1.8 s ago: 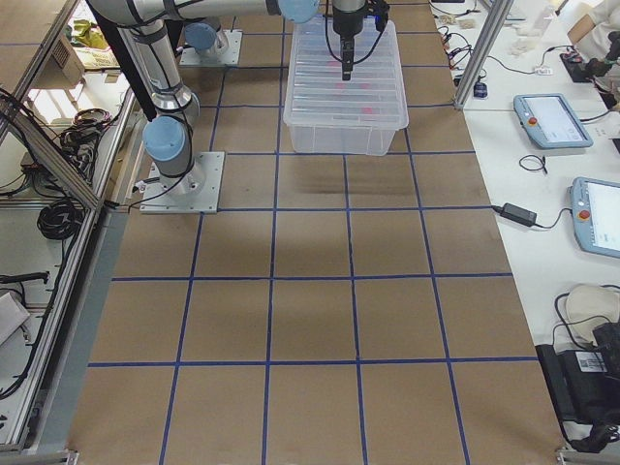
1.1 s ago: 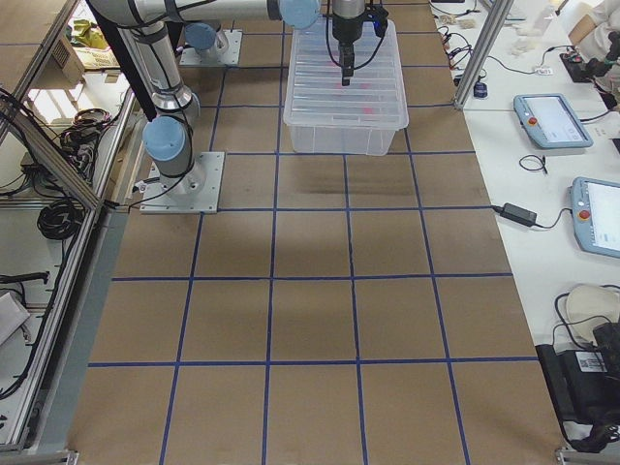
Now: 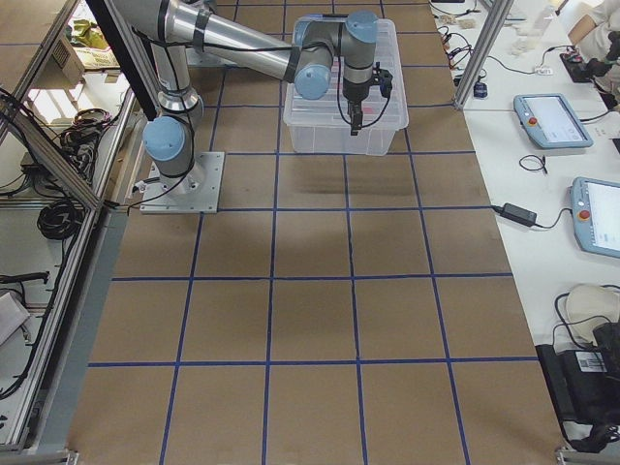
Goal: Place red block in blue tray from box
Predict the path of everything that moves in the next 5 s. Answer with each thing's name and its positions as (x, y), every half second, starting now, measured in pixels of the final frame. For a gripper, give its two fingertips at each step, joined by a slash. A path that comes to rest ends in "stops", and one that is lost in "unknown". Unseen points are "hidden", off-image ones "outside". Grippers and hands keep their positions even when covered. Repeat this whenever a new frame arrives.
clear plastic box lid: (345, 71) (345, 71) (345, 79) (346, 88) (345, 98) (345, 108) (344, 118) stops
robot's left gripper: outside outside outside outside outside outside outside outside (330, 7)/(330, 18) (330, 28)/(329, 39) (328, 41)/(328, 51)
robot's right gripper: (351, 114)/(354, 134) (353, 123)/(356, 144) (352, 129)/(357, 150) (353, 140)/(359, 162) (353, 155)/(360, 177) (351, 170)/(357, 194) (348, 180)/(354, 205) (350, 179)/(355, 204) (349, 146)/(356, 171) (341, 106)/(345, 129) (342, 69)/(342, 90)

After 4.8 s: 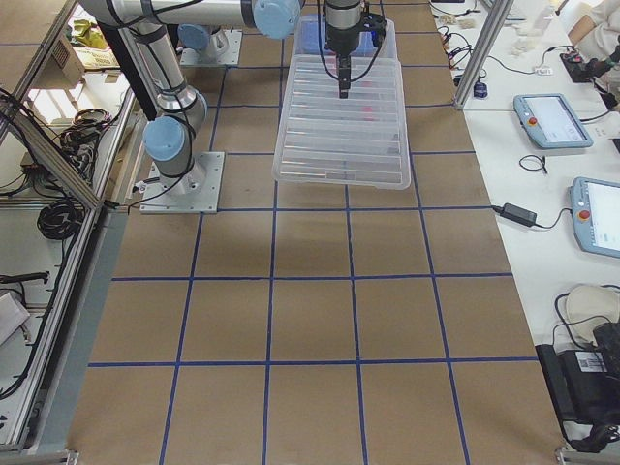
robot's left gripper: (328, 38)/(328, 48) (330, 48)/(330, 58) (332, 55)/(333, 65) (332, 61)/(332, 71) (330, 63)/(331, 72) (329, 67)/(329, 74) (331, 68)/(331, 71) (340, 51)/(340, 53) (344, 15)/(345, 18) outside (339, 2)/(340, 4)
robot's right gripper: (343, 78)/(344, 99) (340, 60)/(338, 80) (339, 60)/(337, 79) (339, 60)/(337, 79) (339, 60)/(337, 80) (339, 61)/(337, 80) (339, 61)/(337, 80) (338, 61)/(337, 80) (338, 63)/(337, 83) (342, 83)/(342, 104) (337, 126)/(340, 150)

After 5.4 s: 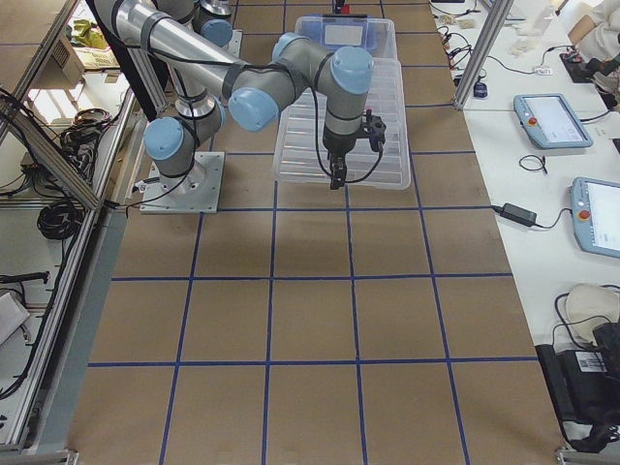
clear plastic box lid: (344, 119) (344, 118) (344, 117) (344, 114) (345, 104) (346, 94) (346, 86) (345, 79) (345, 73) stops
robot's left gripper: (339, 16)/(339, 18) (337, 27)/(337, 29) (337, 27)/(337, 31) (342, 13)/(342, 20) outside outside outside outside stops
robot's right gripper: (332, 165)/(335, 193) (339, 194)/(343, 223) (345, 194)/(346, 222) (348, 183)/(350, 210) (350, 172)/(352, 198) (353, 159)/(355, 184) (355, 144)/(357, 166) (356, 136)/(358, 158) (358, 129)/(360, 151) (363, 120)/(366, 141) (351, 88)/(353, 109)

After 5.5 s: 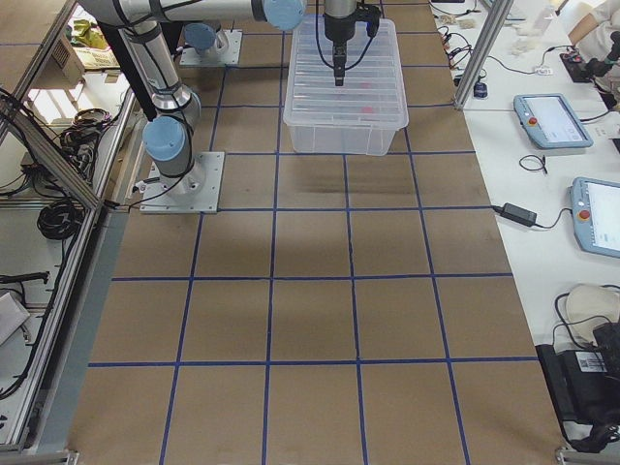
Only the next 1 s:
robot's right gripper: (341, 68)/(340, 88) (339, 56)/(338, 75) (339, 56)/(338, 75)

